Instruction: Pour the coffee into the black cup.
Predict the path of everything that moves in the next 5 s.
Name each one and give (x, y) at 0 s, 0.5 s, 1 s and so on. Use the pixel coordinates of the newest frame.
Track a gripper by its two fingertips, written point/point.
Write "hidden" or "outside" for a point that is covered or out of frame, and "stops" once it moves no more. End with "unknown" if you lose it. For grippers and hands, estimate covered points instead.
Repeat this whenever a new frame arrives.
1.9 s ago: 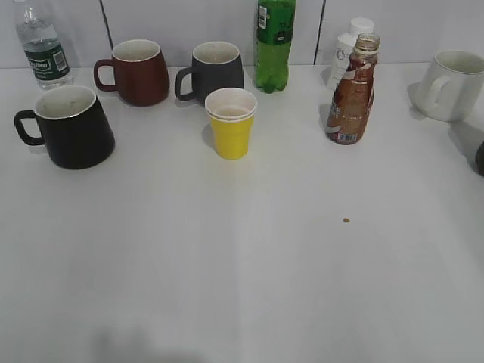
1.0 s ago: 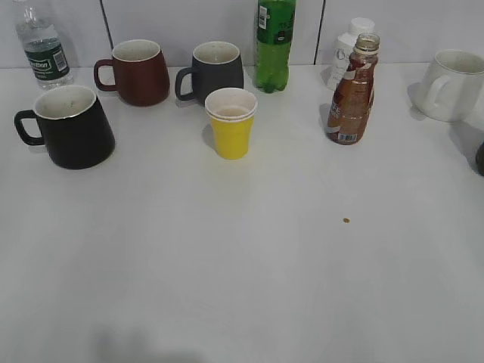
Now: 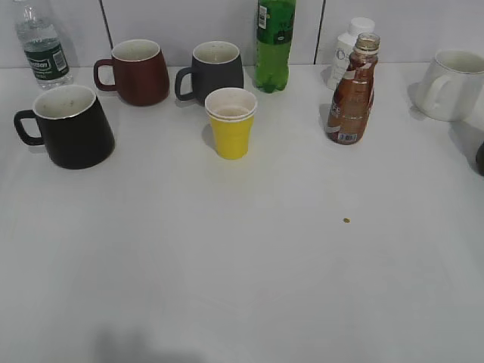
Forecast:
black mug: (72, 126) (72, 126) (72, 126) (72, 126) (72, 126) (72, 126) (73, 125) (80, 121) (88, 119) (107, 114) (154, 112)
robot's left gripper: outside outside outside outside/(16, 134) (2, 134)/(32, 133) (6, 130)/(36, 129) (13, 126)/(42, 124) (45, 107)/(55, 108) (55, 100)/(57, 100) (82, 87)/(84, 88) (155, 81)/(156, 82)

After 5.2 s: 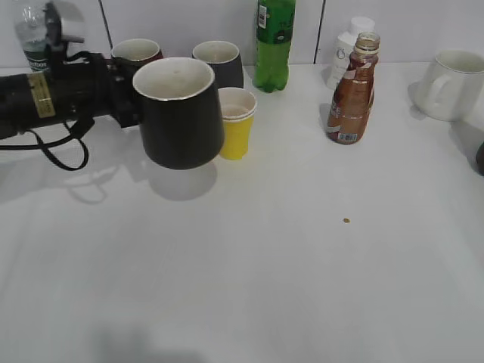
black mug: (178, 113) (183, 117) (183, 117) (183, 117) (183, 117) (183, 117) (183, 117) (183, 117) (183, 119) (211, 125) (282, 134)
brown coffee bottle: (353, 93) (353, 93) (353, 93) (353, 93) (353, 93) (353, 93) (354, 90) (355, 89) (354, 85) (367, 60) (400, 12)
robot's left gripper: (181, 77)/(182, 78) (186, 81)/(187, 82) (186, 81)/(187, 82) (186, 81)/(187, 82) (186, 81)/(187, 82) (186, 81)/(187, 82) (186, 81)/(187, 82) (186, 81)/(187, 82) (186, 81)/(187, 82) (208, 89)/(209, 91) (290, 83)/(291, 85)
robot's right gripper: outside outside outside (458, 51)/outside (375, 126)/(416, 117) (348, 127)/(384, 119) (331, 114)/(366, 107) (325, 104)/(352, 98) (324, 104)/(351, 98) (330, 86)/(359, 67) (361, 41)/outside

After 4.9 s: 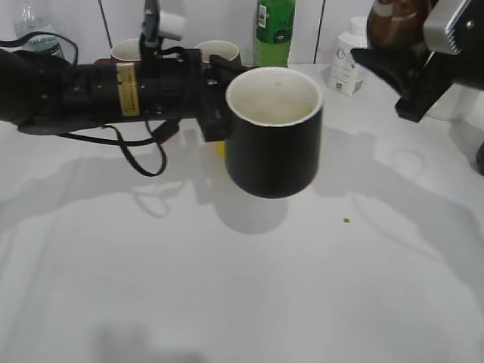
black mug: (272, 132) (321, 144) (332, 154) (332, 154) (333, 153) (333, 153) (332, 155) (331, 162) (330, 165) (330, 165) (330, 169)
brown coffee bottle: (396, 15) (415, 2) (420, 10) (419, 12) (417, 15) (415, 17) stops
robot's left gripper: (277, 83)/(278, 85) (327, 91)/(329, 93) (336, 99)/(338, 101) (337, 99)/(338, 102) (338, 99)/(339, 101) (338, 99)/(339, 101) (338, 101)/(340, 103) (339, 109)/(340, 111) stops
robot's right gripper: (355, 53)/(386, 10) (371, 29)/outside (376, 31)/outside (378, 31)/outside stops

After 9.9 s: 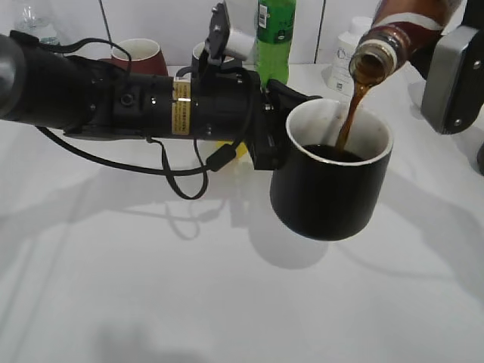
black mug: (331, 169) (333, 152) (287, 122) (199, 82) (120, 67) (96, 86) (88, 102) (87, 109) (85, 113) stops
brown coffee bottle: (411, 20) (419, 4) (411, 4) (401, 11) (405, 2) (416, 0) (420, 0) stops
robot's left gripper: (340, 114)/(341, 116) (338, 100)/(340, 101) (296, 76)/(297, 78) (208, 44)/(209, 46) (122, 33)/(123, 35) (79, 63)/(81, 64) (60, 69)/(62, 70) (61, 86)/(63, 86) (58, 92)/(60, 93) (53, 90)/(61, 91) (41, 99)/(56, 100)
robot's right gripper: (384, 27)/outside (373, 19)/outside (363, 10)/outside (367, 11)/outside (372, 2)/outside outside outside stops

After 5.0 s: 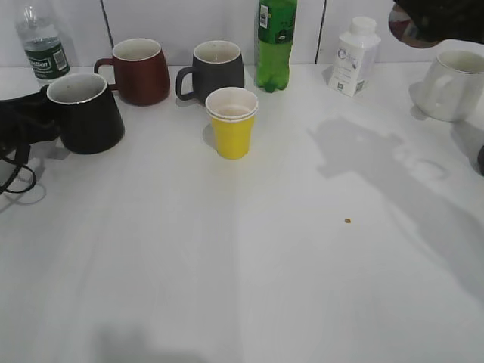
brown coffee bottle: (420, 0) (414, 36) (382, 79) (369, 88) stops
robot's left gripper: (43, 98)/(59, 100) (17, 116)/(34, 115) (21, 113)/(38, 114) (21, 108)/(38, 110) (21, 108)/(38, 110) (18, 109)/(43, 111) (27, 123)/(58, 127) (32, 132)/(64, 134) (17, 147)/(57, 141) outside/(42, 140) outside
robot's right gripper: outside (373, 47)/(410, 38) (346, 105)/(377, 96) (336, 107)/(365, 99) (333, 113)/(366, 104) (338, 117)/(374, 107) (347, 132)/(384, 121) (371, 141)/(411, 129) (382, 114)/(426, 103) (446, 59)/outside outside

